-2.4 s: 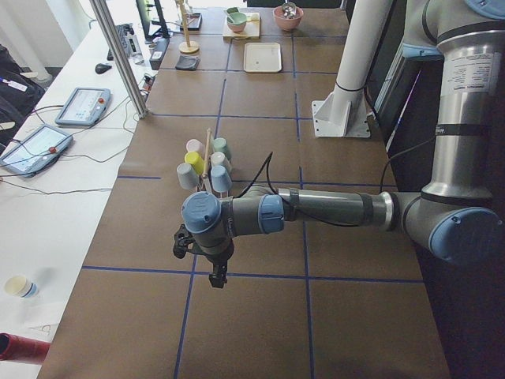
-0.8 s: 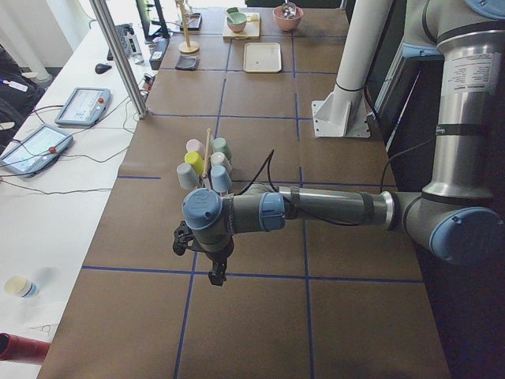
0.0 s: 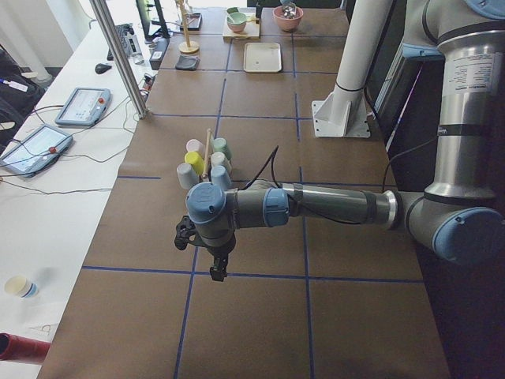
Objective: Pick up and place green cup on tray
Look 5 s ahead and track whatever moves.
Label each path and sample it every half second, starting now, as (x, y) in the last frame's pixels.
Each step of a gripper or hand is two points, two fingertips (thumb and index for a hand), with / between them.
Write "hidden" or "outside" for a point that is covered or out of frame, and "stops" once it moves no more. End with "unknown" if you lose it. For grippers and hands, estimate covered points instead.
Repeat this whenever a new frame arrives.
cream rectangular tray: (263, 58) (263, 58) (263, 58) (263, 58) (262, 58) (260, 58) (259, 58) (251, 58) (243, 61) (246, 77) (249, 94)
robot's right gripper: (258, 26)/(260, 20) (261, 40)/(263, 34) (264, 46)/(265, 40) (265, 47)/(266, 41) (265, 47)/(266, 43) (265, 46)/(265, 45) (264, 43)/(264, 43) (258, 38)/(258, 38) (250, 49)/(250, 49) (251, 71)/(251, 71) (255, 84)/(255, 84)

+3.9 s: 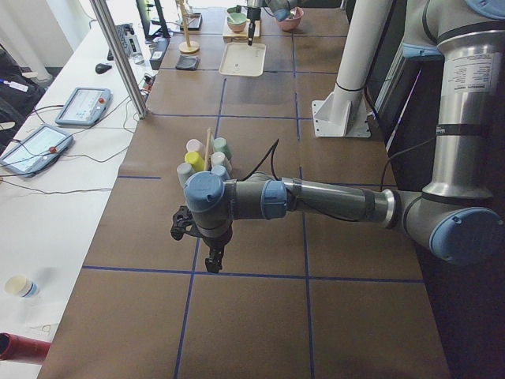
cream rectangular tray: (243, 59) (246, 76) (249, 92) (251, 107) (254, 112) (256, 117) stops
robot's left gripper: (219, 267)/(227, 239) (219, 268)/(227, 239) (219, 268)/(227, 240) (219, 268)/(227, 240) (219, 268)/(227, 240) (217, 266)/(225, 237) (189, 233)/(203, 208) (178, 178)/(200, 163) (186, 144)/(212, 145) (195, 123)/(220, 133) (208, 116)/(229, 132)
robot's right gripper: (250, 46)/(250, 46) (250, 70)/(251, 70) (254, 83)/(254, 83) (259, 90)/(259, 90) (261, 93)/(261, 93) (260, 93)/(261, 91) (251, 77)/(254, 73) (240, 57)/(245, 52) (236, 44)/(239, 36) (237, 33)/(238, 25) (241, 26)/(241, 18)

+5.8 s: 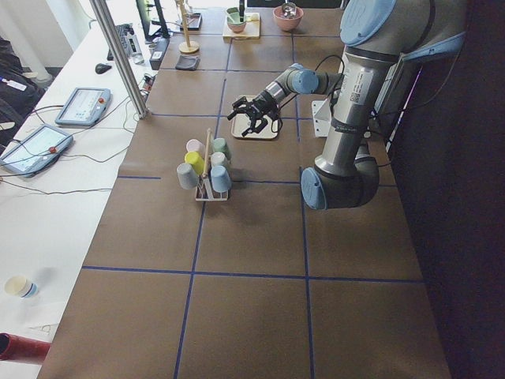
robot's left gripper: (228, 121)/(241, 136) (231, 125)/(242, 138) (230, 133)/(240, 146) (226, 139)/(235, 152) (219, 143)/(228, 156) (214, 146)/(224, 159) (214, 149)/(223, 162) (213, 151)/(220, 161) (212, 150)/(219, 159) (212, 147)/(218, 157) (211, 145)/(218, 155)

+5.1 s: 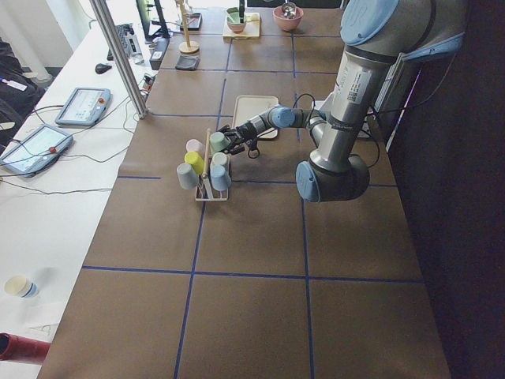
green cup: (219, 143) (219, 139) (219, 136) (218, 132) (219, 128) (221, 119) (224, 107) (230, 98) (238, 93) (245, 88) (249, 87)
robot's left gripper: (211, 145)/(218, 155) (211, 142)/(218, 152) (211, 137)/(218, 148) (210, 134)/(217, 145) (211, 131)/(217, 142) (209, 119)/(215, 131) (210, 102)/(217, 115) (222, 99)/(233, 112) (232, 94)/(243, 101) (237, 87)/(247, 90) (240, 84)/(250, 82)

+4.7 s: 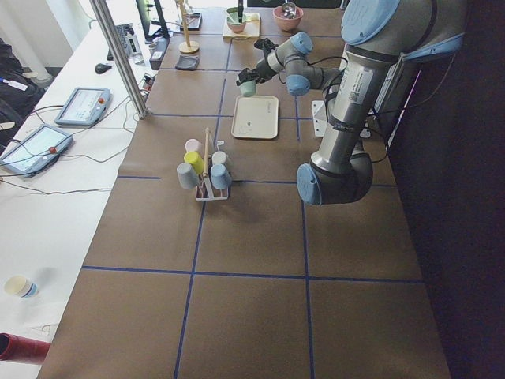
green cup: (248, 86) (249, 87) (250, 90) (249, 94) (250, 98) (250, 101) (250, 103) stops
robot's left gripper: (238, 85)/(248, 86) (240, 85)/(250, 83) (243, 90)/(253, 85) (243, 96)/(252, 90) (245, 103)/(254, 96) stops

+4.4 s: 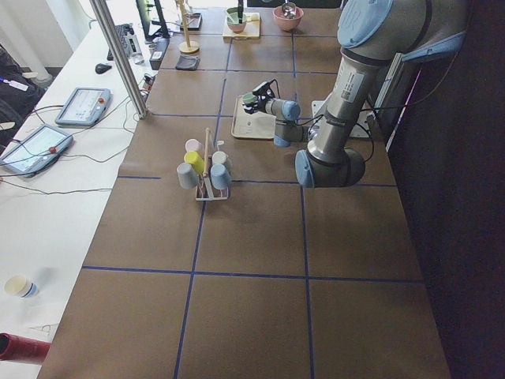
human hand on the left: outside outside outside outside outside outside outside outside outside (21, 64)/(18, 58) (43, 60)/(40, 54)
robot's left gripper: (244, 105)/(254, 97) (243, 106)/(256, 96) (243, 106)/(256, 96) (243, 101)/(255, 91) (239, 84)/(252, 75) (225, 77)/(239, 68) (204, 97)/(218, 85) (190, 147)/(206, 131) (200, 226)/(213, 203) (211, 259)/(221, 233) (215, 265)/(225, 238)
robot's right gripper: (241, 25)/(241, 17) (241, 25)/(241, 17) (241, 25)/(241, 17) (241, 25)/(241, 17) (240, 25)/(241, 17) (239, 24)/(240, 17) (238, 24)/(239, 16) (237, 22)/(238, 14) (237, 18)/(238, 12) (238, 12)/(238, 7) (243, 7)/(242, 2)

